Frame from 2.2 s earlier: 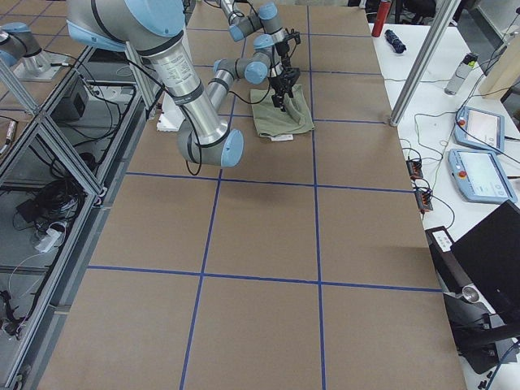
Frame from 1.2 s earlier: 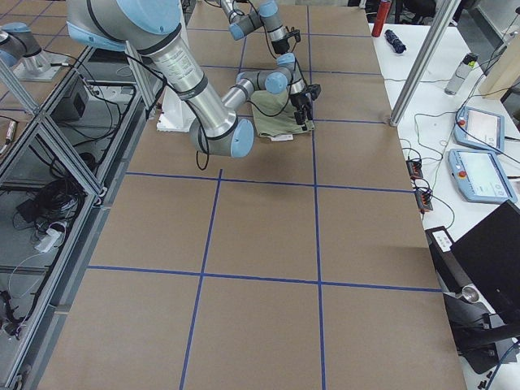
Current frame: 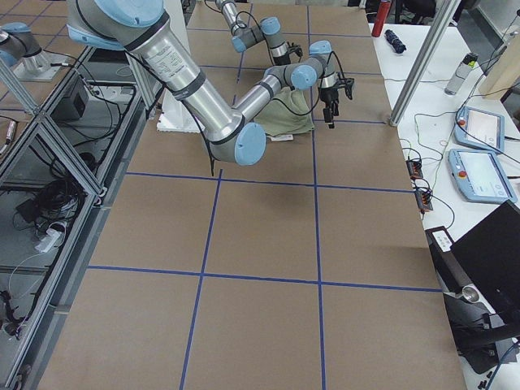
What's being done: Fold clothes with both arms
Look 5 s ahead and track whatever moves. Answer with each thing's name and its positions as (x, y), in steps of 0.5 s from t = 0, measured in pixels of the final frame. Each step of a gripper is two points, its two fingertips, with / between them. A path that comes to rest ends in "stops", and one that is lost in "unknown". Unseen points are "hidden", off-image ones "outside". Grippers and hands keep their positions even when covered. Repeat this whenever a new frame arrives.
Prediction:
robot's left gripper: (289, 84)/(293, 91) (290, 91)/(293, 94) (297, 89)/(297, 89) (302, 85)/(303, 87) (303, 67)/(303, 73) (303, 54)/(300, 58) stops
robot's right gripper: (336, 117)/(332, 128) (336, 116)/(332, 128) (335, 116)/(331, 128) (334, 115)/(330, 127) (326, 103)/(318, 115) (313, 105)/(304, 113) (312, 109)/(305, 116) (313, 114)/(307, 119) (313, 118)/(313, 118) (320, 122)/(320, 123) (331, 122)/(329, 126)

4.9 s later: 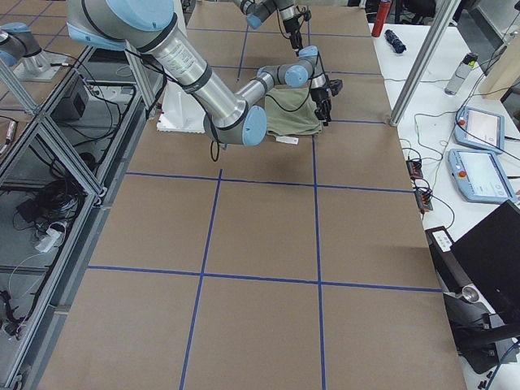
robot's left gripper: (302, 52)/(299, 57) (314, 28)/(309, 36) outside outside outside stops
robot's right gripper: (329, 123)/(327, 126) (342, 129)/(343, 141) (331, 173)/(340, 191) (303, 227)/(307, 253) (288, 241)/(288, 269) (279, 245)/(278, 274) (275, 246)/(274, 274) (275, 246)/(274, 274) (278, 245)/(278, 274) (275, 247)/(274, 276) (272, 248)/(272, 276)

